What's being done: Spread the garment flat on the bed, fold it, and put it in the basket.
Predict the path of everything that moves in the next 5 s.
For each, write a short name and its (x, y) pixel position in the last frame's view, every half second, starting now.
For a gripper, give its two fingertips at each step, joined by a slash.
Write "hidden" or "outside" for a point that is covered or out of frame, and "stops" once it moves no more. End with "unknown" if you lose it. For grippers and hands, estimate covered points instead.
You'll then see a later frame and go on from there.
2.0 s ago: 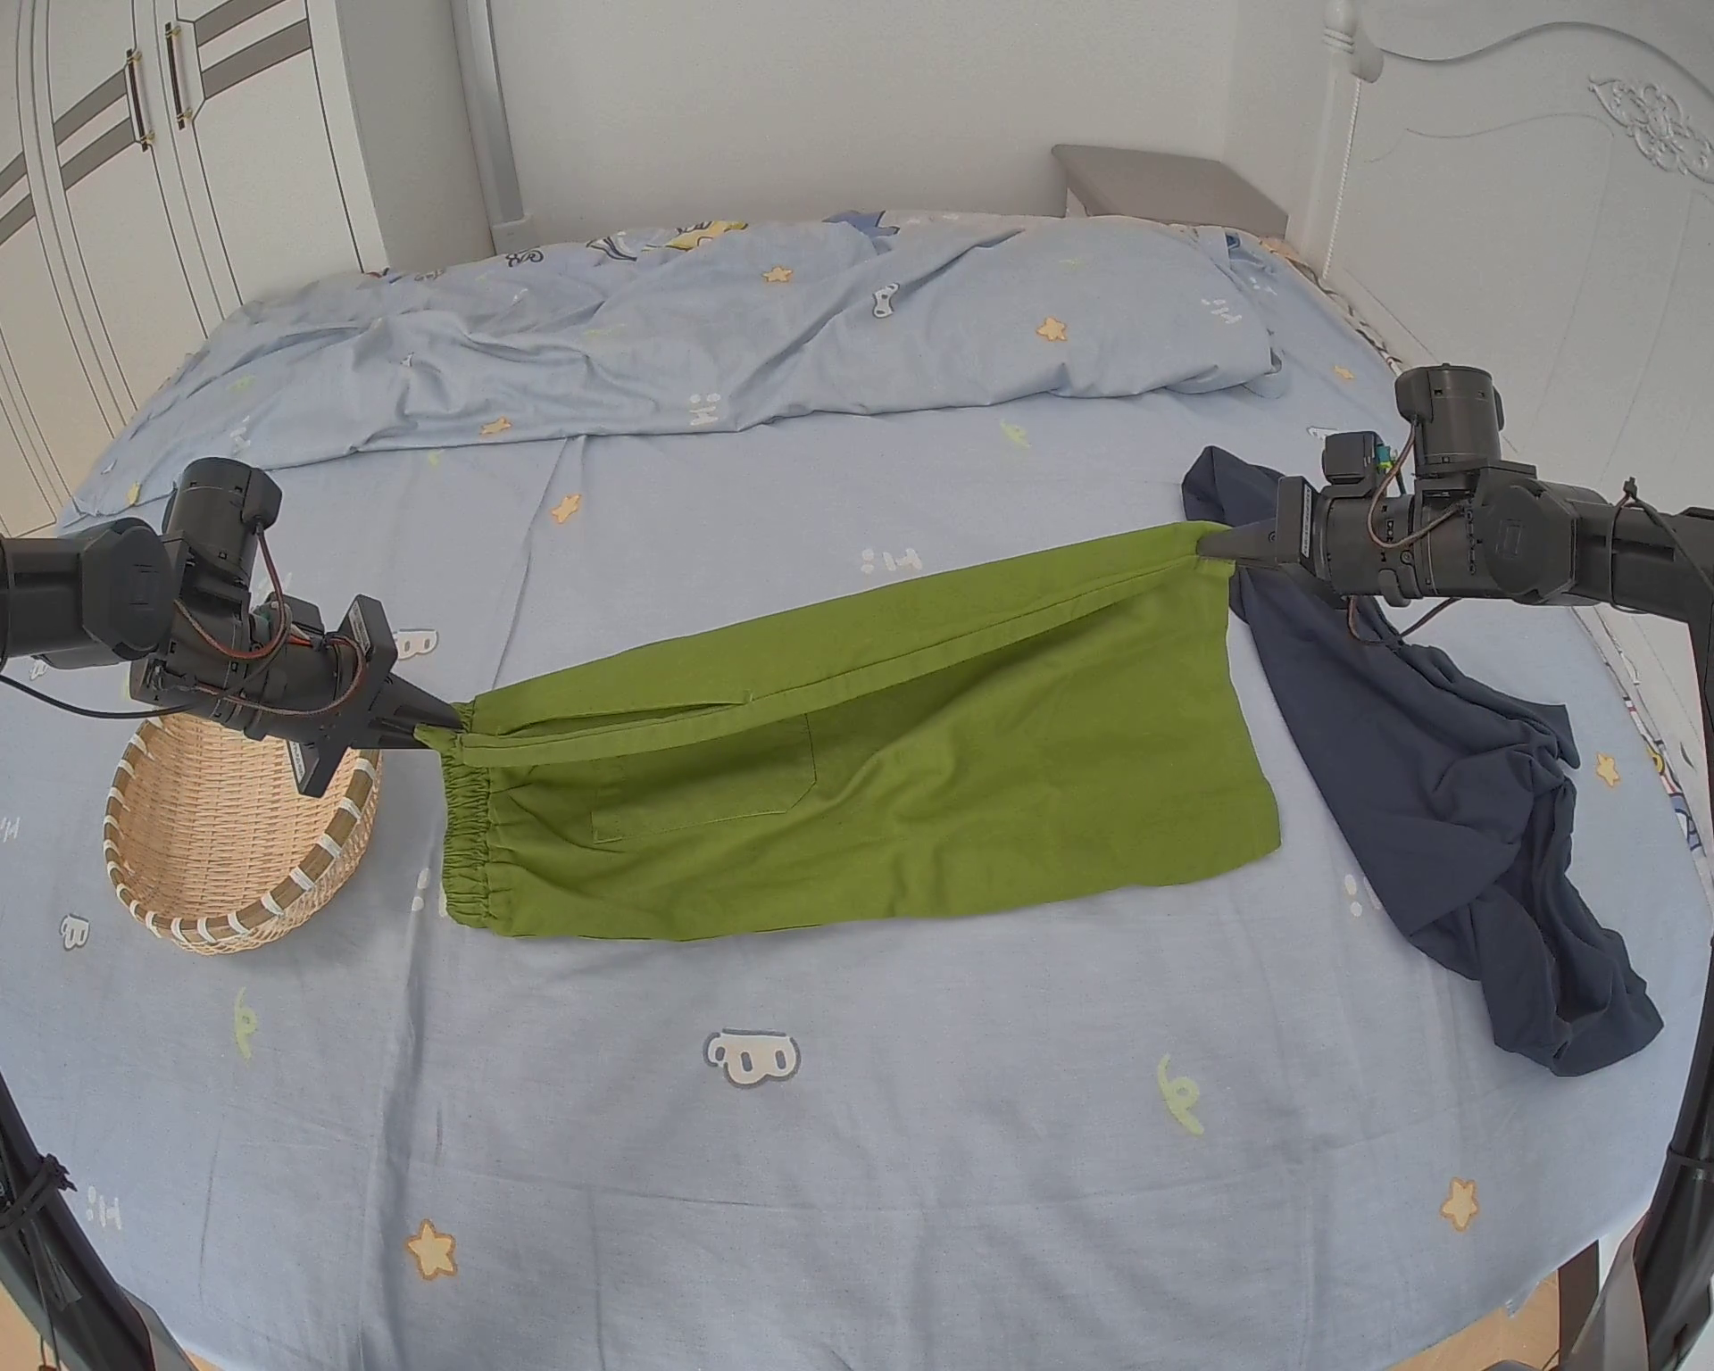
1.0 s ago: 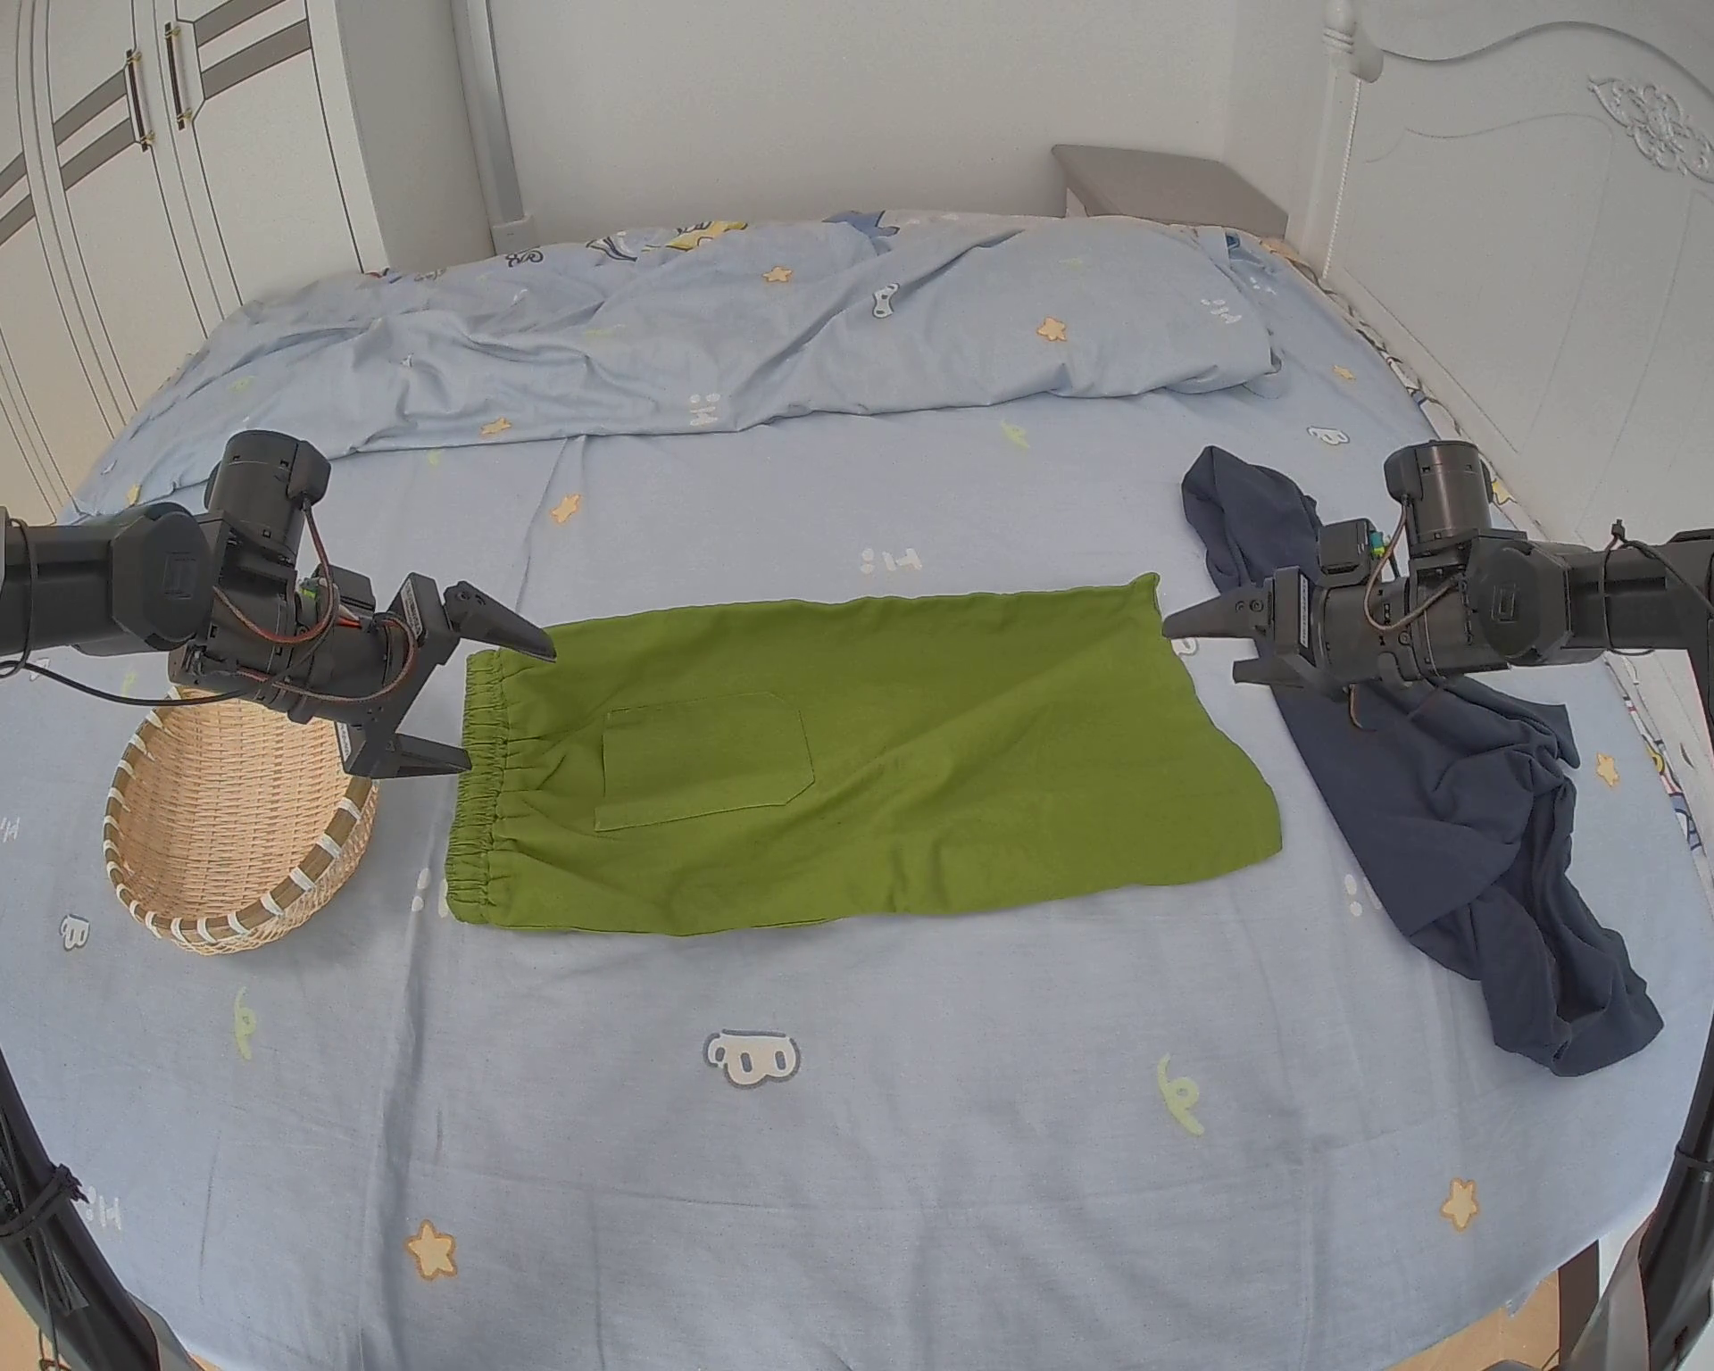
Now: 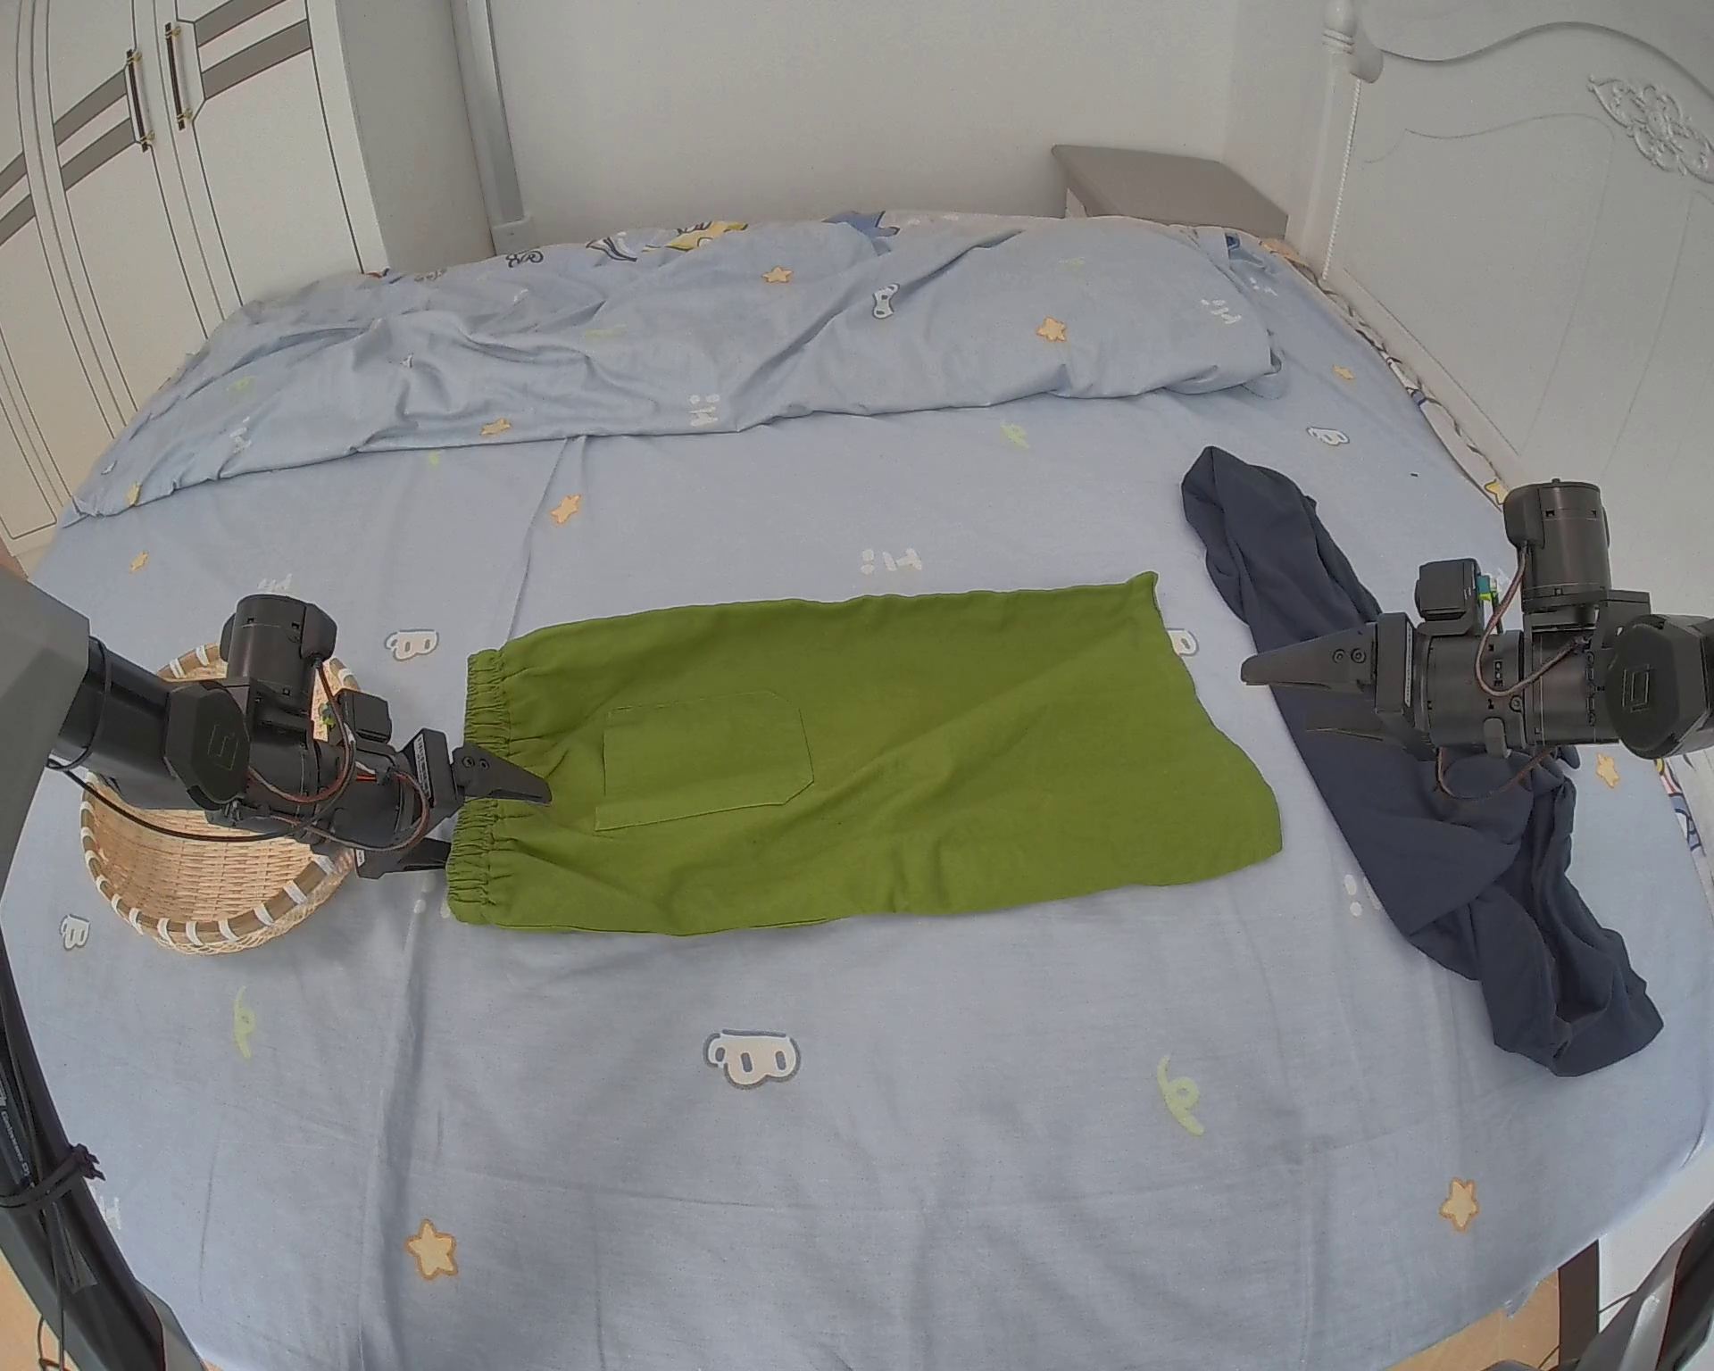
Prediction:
green shorts: (846, 763) (846, 763) (845, 763) (838, 762) (825, 758) (820, 758) (819, 758) (829, 803) (842, 860) (851, 938) (848, 1104)
robot's left gripper: (462, 845)/(537, 786) (478, 829)/(550, 765) (513, 832)/(551, 796) (517, 813)/(528, 803) (492, 787)/(501, 775) (488, 781)/(498, 770) (488, 779)/(497, 768) (487, 779)/(497, 768) (468, 807)/(477, 794) (453, 953)/(464, 942) (405, 1149)/(416, 1144)
robot's right gripper: (1239, 677)/(1298, 719) (1236, 680)/(1296, 722) (1229, 686)/(1289, 727) (1222, 679)/(1284, 717) (1190, 742)/(1253, 772) (1155, 775)/(1213, 808) (1141, 796)/(1189, 831) (1200, 796)/(1205, 800) (1226, 806)/(1231, 810) (1279, 1017)/(1283, 1019) (1310, 1201)/(1314, 1201)

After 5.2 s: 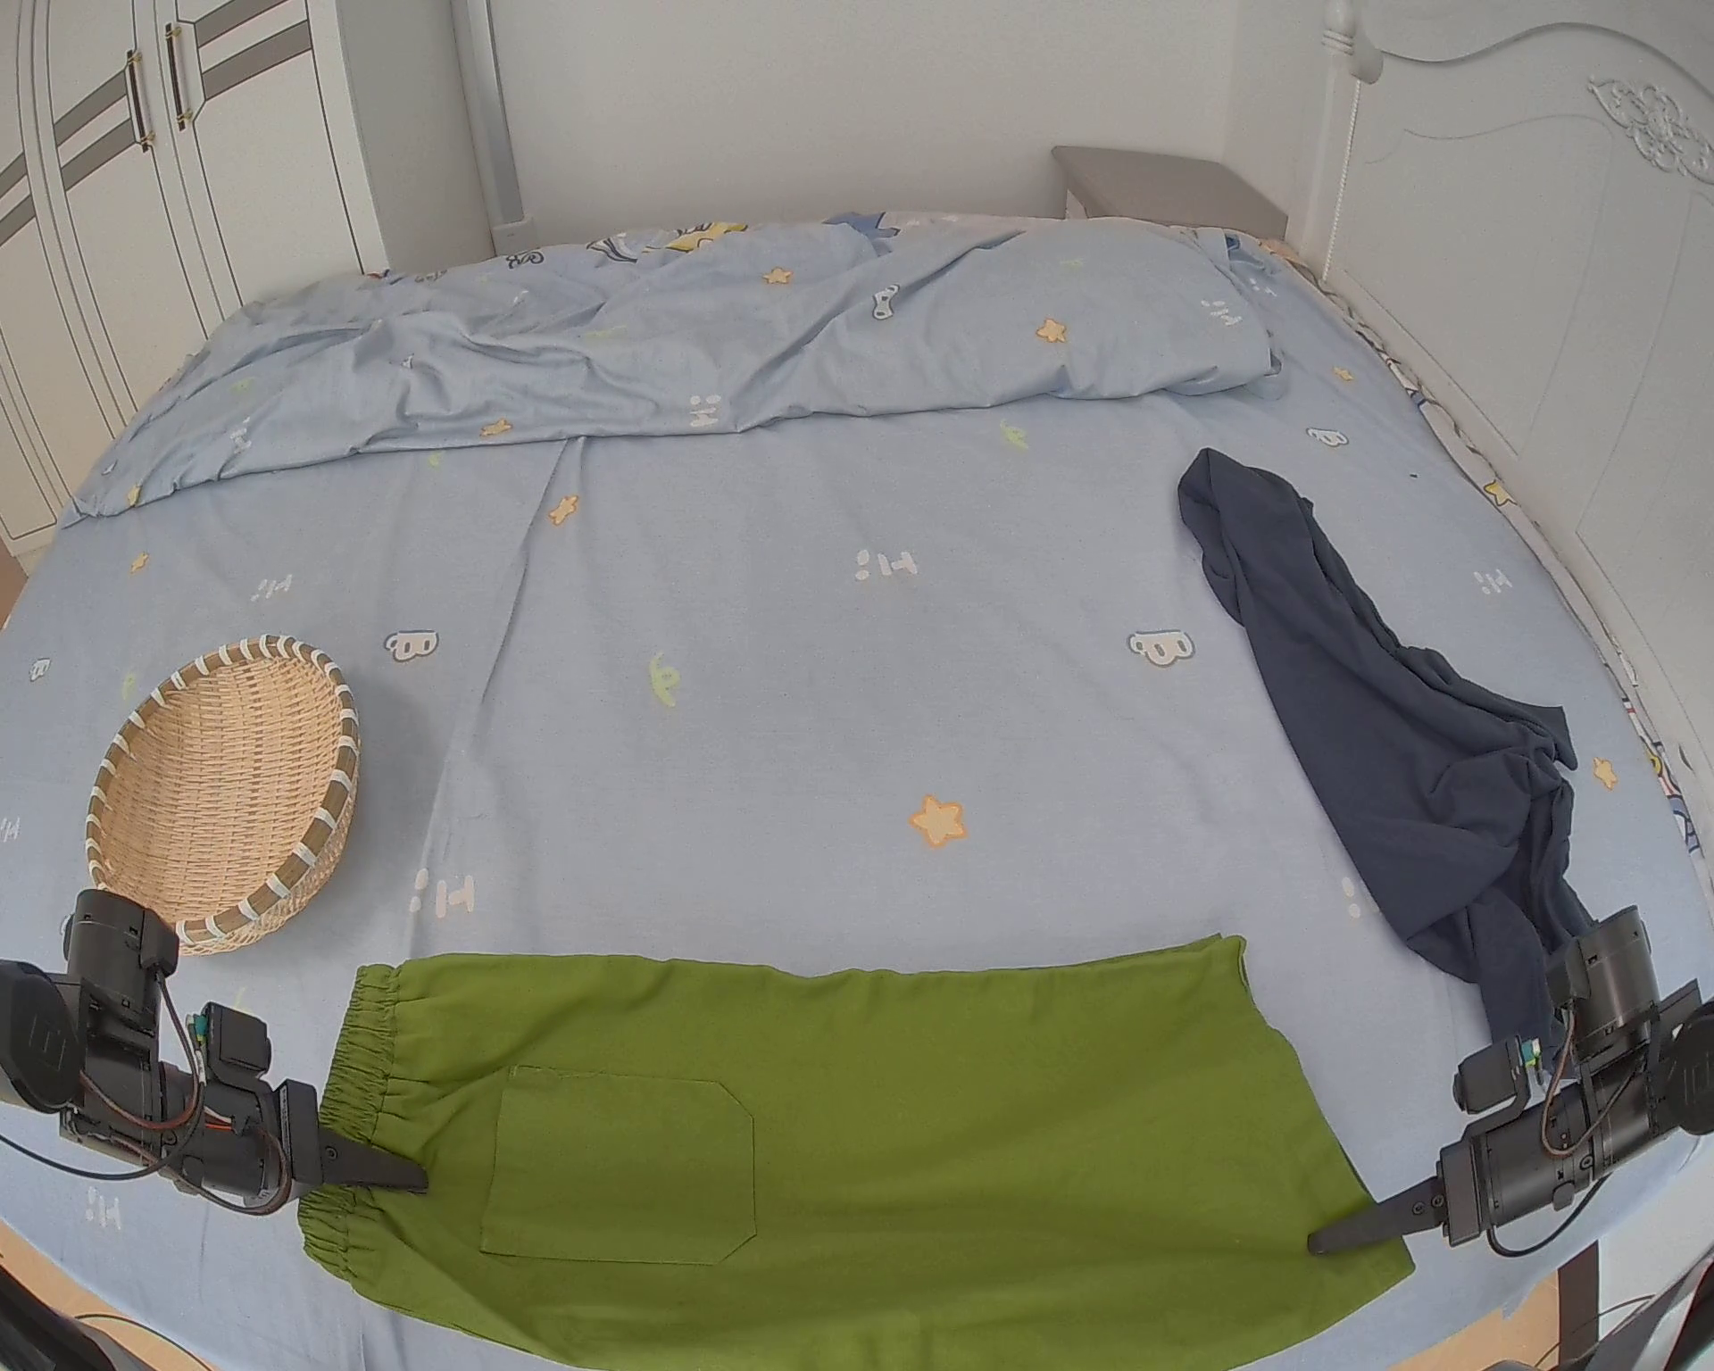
green shorts: (846, 1170) (820, 1169) (756, 1150) (679, 1116) (702, 1112) (793, 1138) (874, 1161) (901, 1170) (904, 1177) stops
robot's left gripper: (401, 1168)/(412, 1164) (404, 1185)/(415, 1181) (328, 1126)/(340, 1122) (237, 1023)/(251, 1019) (328, 1012)/(348, 1008) (581, 1099)/(611, 1102) (803, 1201)/(839, 1211) (904, 1188)/(939, 1198) (926, 1176)/(1037, 1204) (984, 1159)/(1197, 1204) (755, 1089)/(914, 1085)
robot's right gripper: (1308, 1239)/(1311, 1238) (1278, 1276)/(1319, 1252) (1309, 1101)/(1364, 1066) (1331, 949)/(1395, 916) (1341, 940)/(1406, 906) (1335, 945)/(1404, 912) (1312, 968)/(1384, 937) (1307, 975)/(1379, 943) (1303, 980)/(1375, 946) (1304, 979)/(1377, 945) (1318, 963)/(1389, 929)

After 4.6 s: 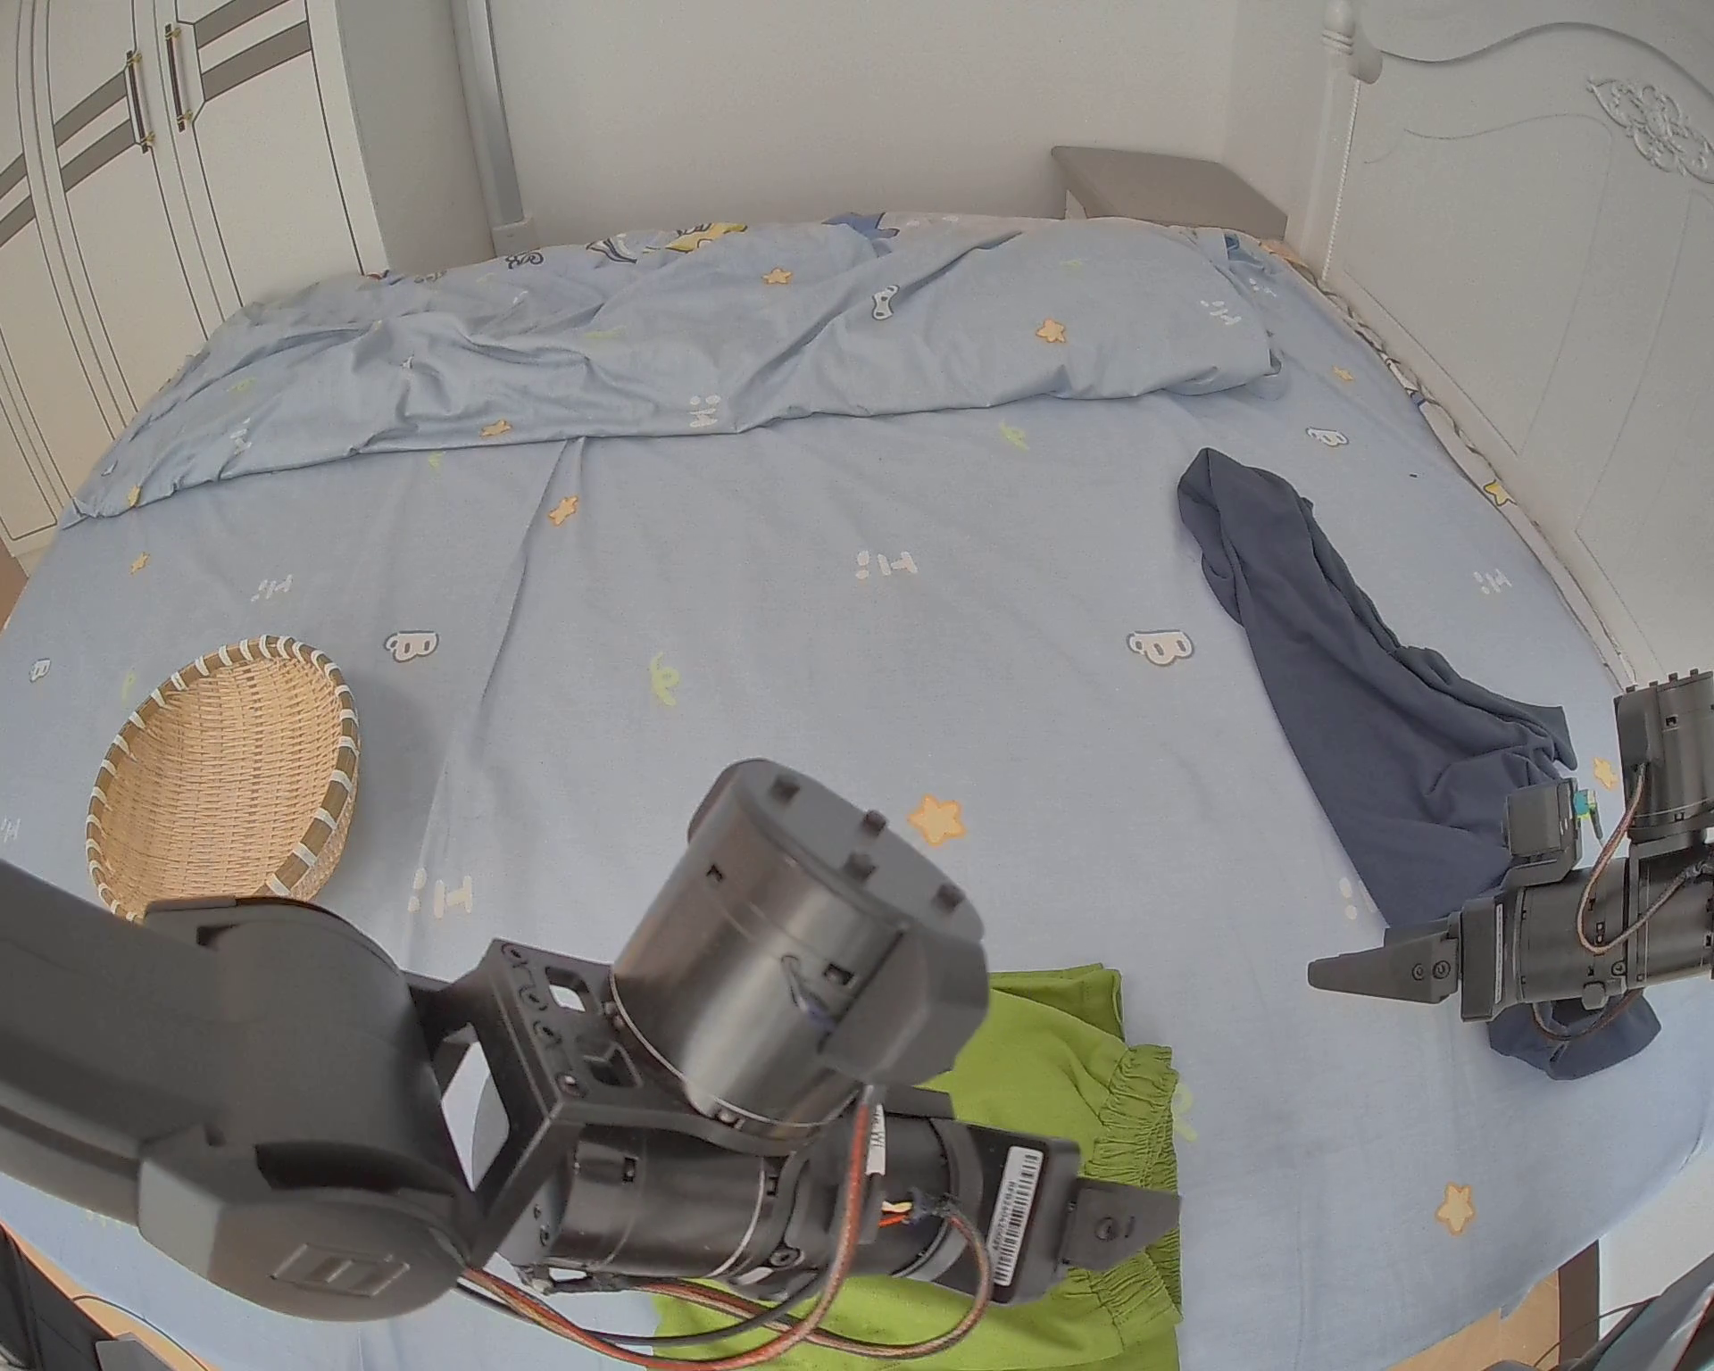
green shorts: (913, 1178) (913, 1178) (913, 1178) (913, 1178) (916, 1175) (856, 1144) (777, 1123) (698, 1076) (709, 1081) (724, 1095) (722, 1096)
wicker basket: (225, 793) (225, 793) (225, 793) (225, 793) (225, 793) (225, 793) (225, 793) (227, 793) (277, 799) (364, 809) (390, 818)
robot's left gripper: (961, 1152)/(1170, 1194) (702, 1105)/(836, 1096) (608, 1139)/(693, 1137) (715, 1189)/(799, 1205) (771, 1188)/(824, 1191) (721, 1106)/(727, 1102) (646, 1089)/(653, 1084) (571, 993)/(577, 988) (598, 1020)/(605, 1015) (616, 1041)/(623, 1037) (655, 1086)/(662, 1085)
robot's right gripper: (1305, 977)/(1378, 944) (1325, 956)/(1395, 921) (1350, 938)/(1414, 902) (1348, 947)/(1411, 905) (1342, 959)/(1405, 913) stops

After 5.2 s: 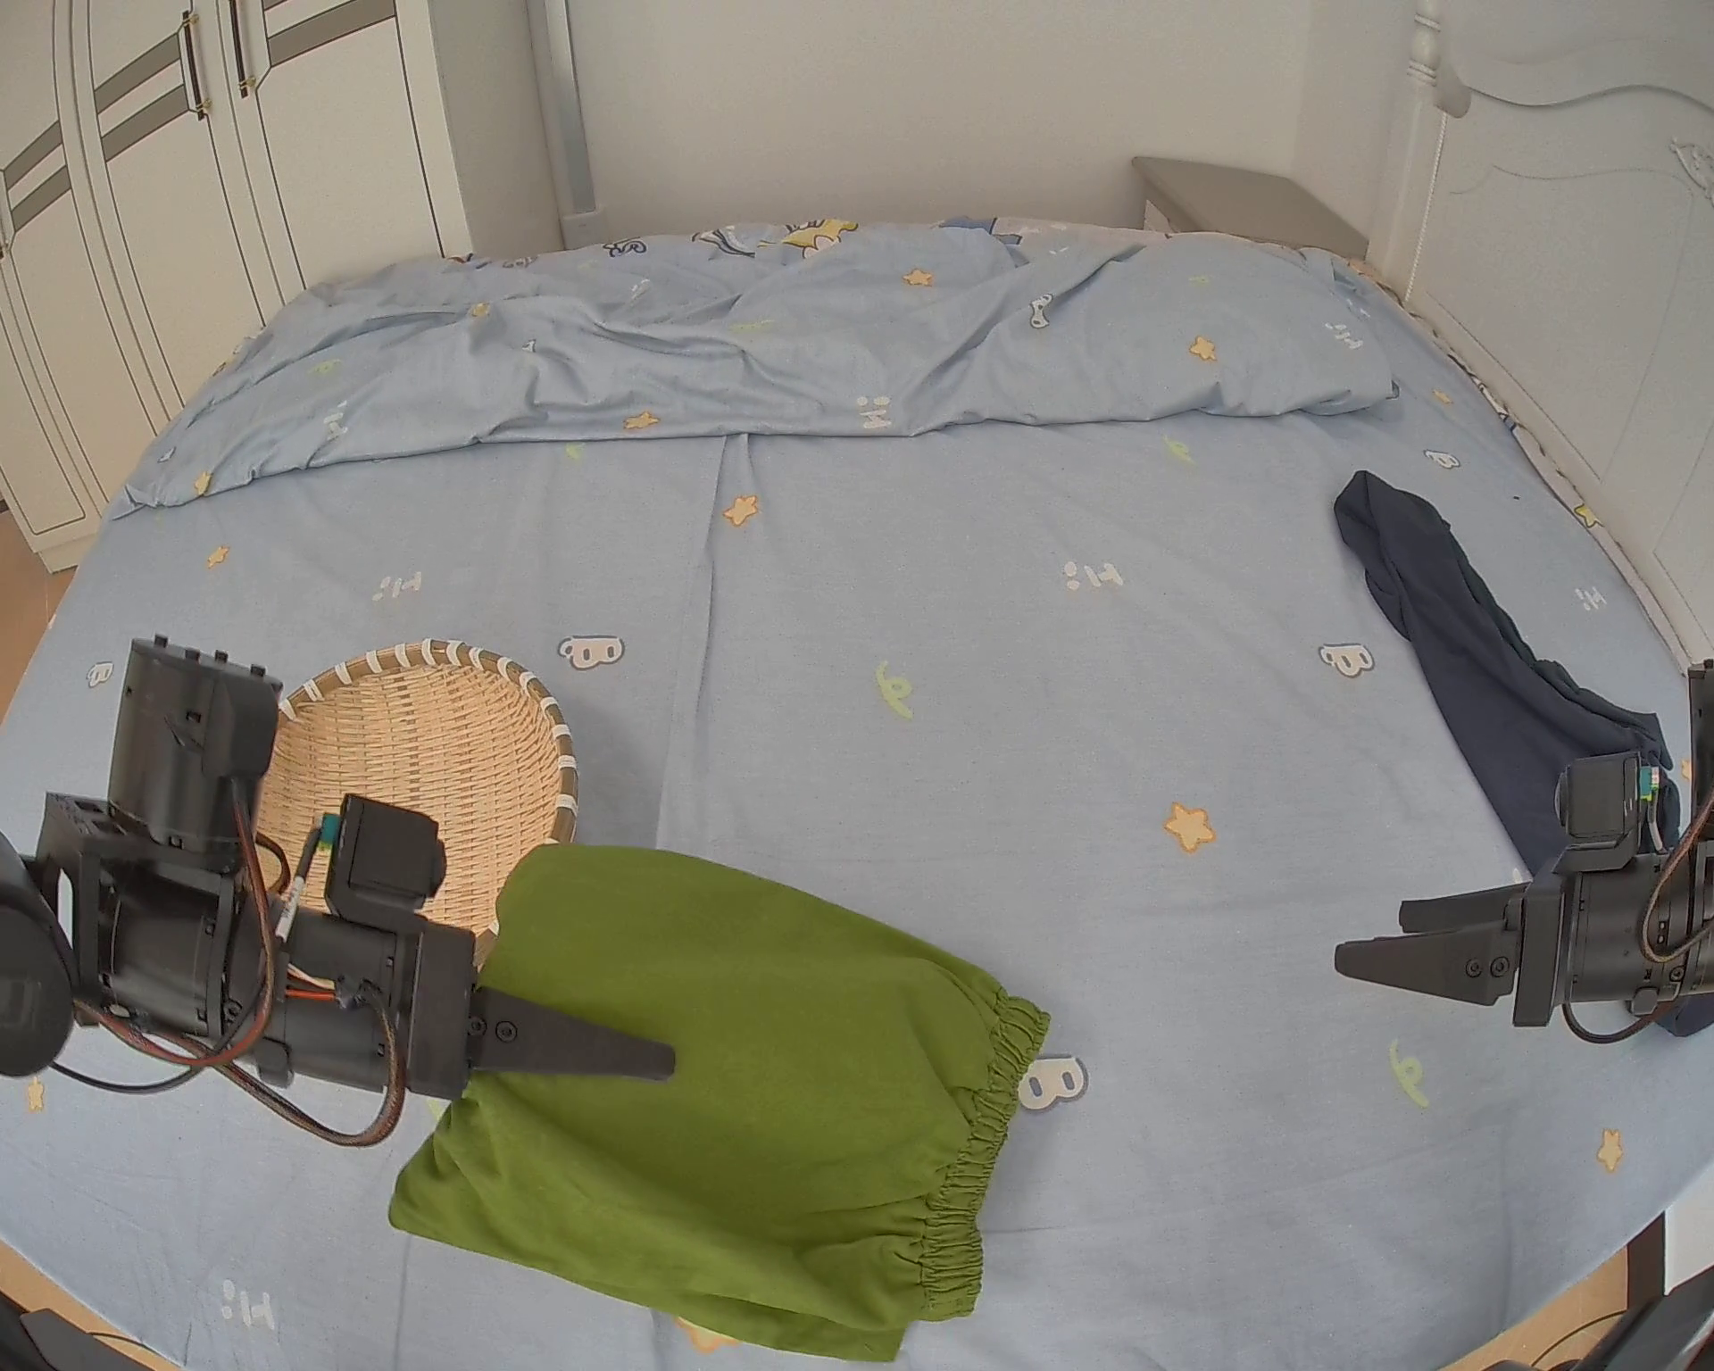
green shorts: (720, 1095) (623, 793) (492, 601) (448, 672) (449, 724) (454, 753) stops
robot's left gripper: (655, 1046)/(662, 1045) (557, 600)/(564, 595) (417, 471)/(422, 464) (330, 615)/(335, 608) (330, 792)/(337, 786) (356, 811)/(363, 805) (299, 827)/(379, 766) (246, 748)/(329, 680) (201, 686)/(286, 609) (131, 890)/(198, 866) (149, 1177)/(228, 1247)
robot's right gripper: (1333, 961)/(1394, 917) (1331, 968)/(1391, 922) (1325, 976)/(1385, 927) (1328, 972)/(1387, 924) (1335, 976)/(1393, 925) (1334, 989)/(1390, 932) (1335, 988)/(1391, 930) (1336, 988)/(1391, 930) (1352, 1000)/(1404, 934) (1503, 1222)/(1529, 1082) (1507, 1355)/(1557, 1226)

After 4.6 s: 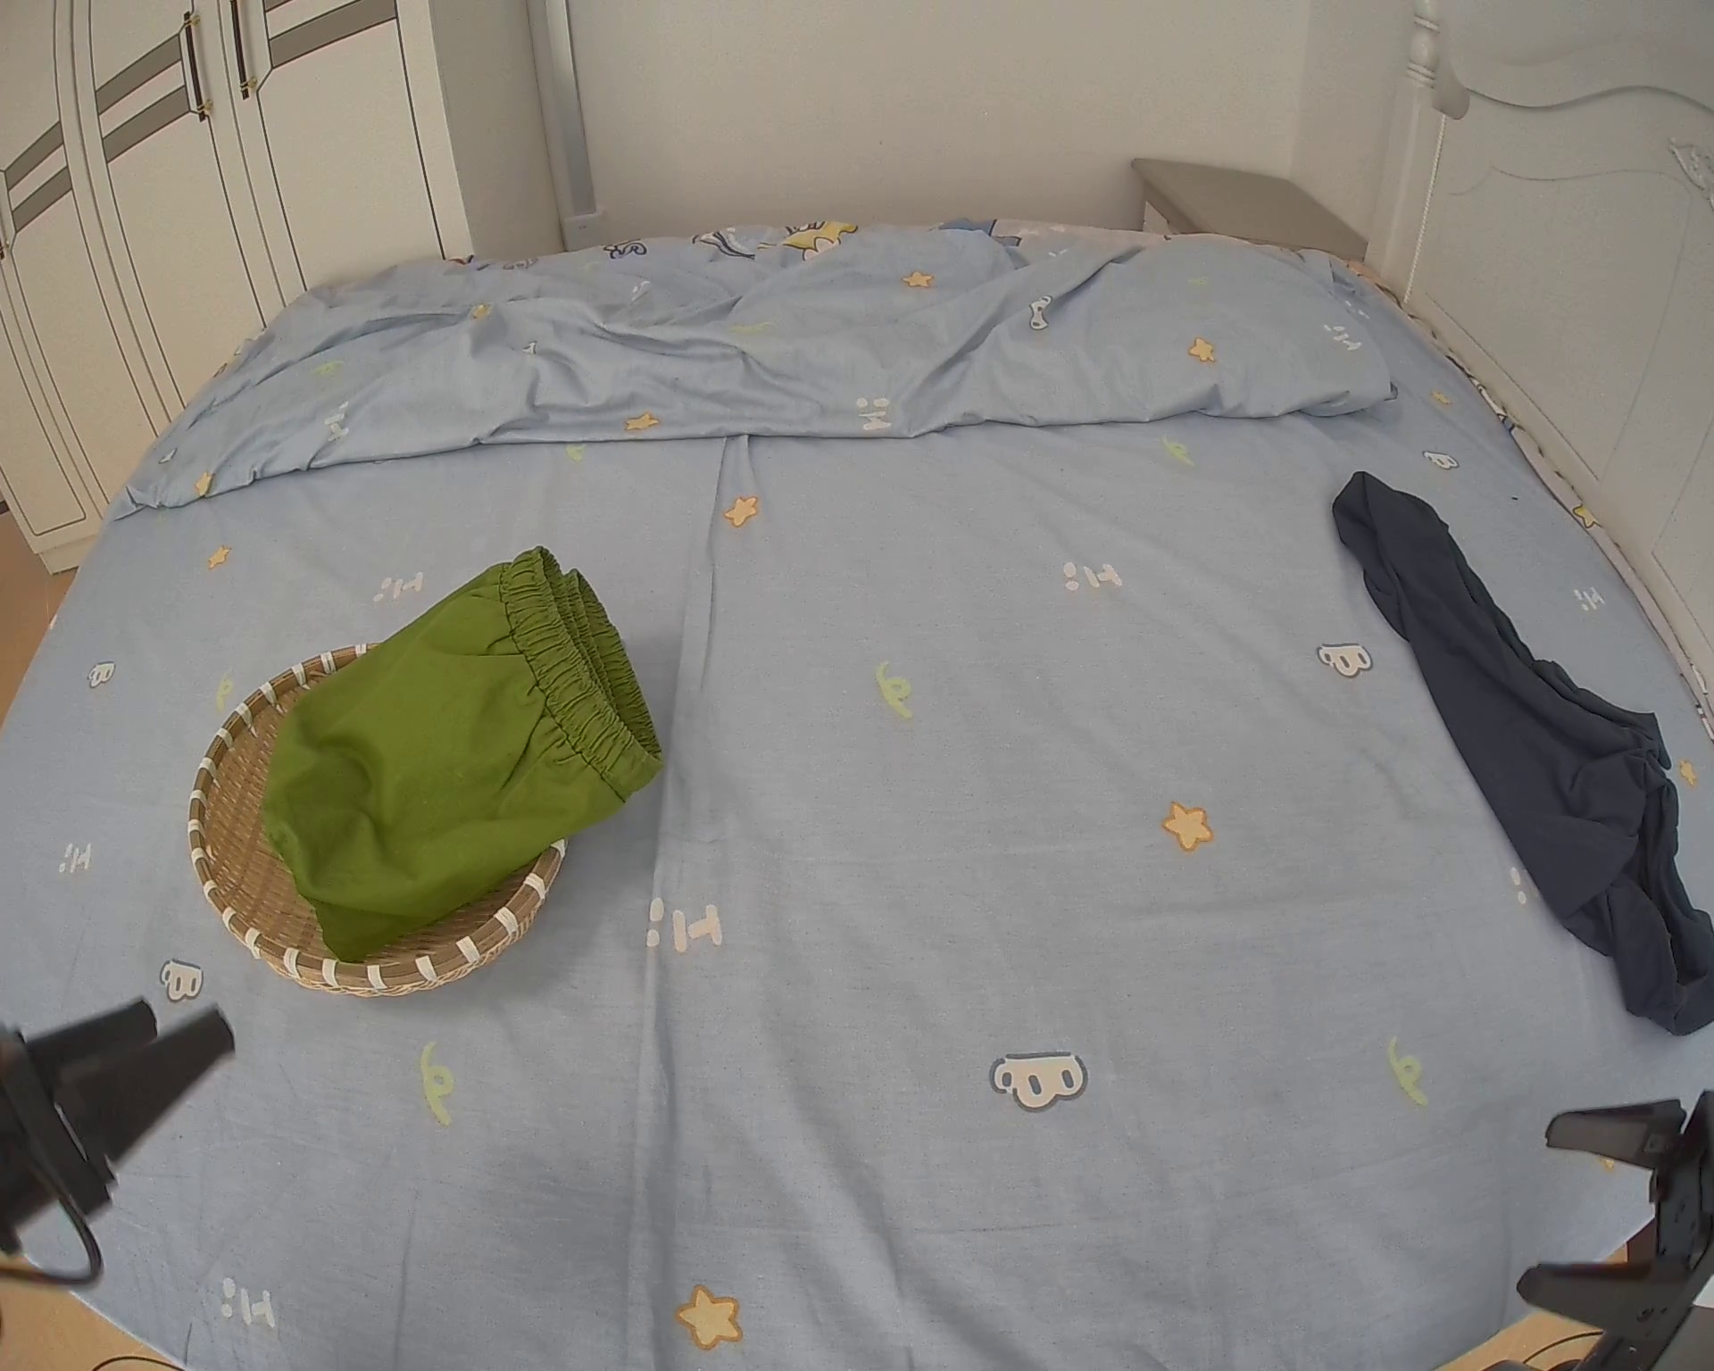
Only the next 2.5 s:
robot's left gripper: (138, 990)/(203, 1003) (140, 1180)/(220, 1246) (55, 1149)/(165, 1189) (56, 1140)/(170, 1188) (84, 1149)/(207, 1225) (82, 1150)/(202, 1220)
robot's right gripper: (1513, 1277)/(1542, 1130) (1512, 1345)/(1564, 1225) (1560, 1247)/(1625, 1171) (1639, 1127)/outside (1608, 1154)/(1699, 1090) (1609, 1153)/(1700, 1088)

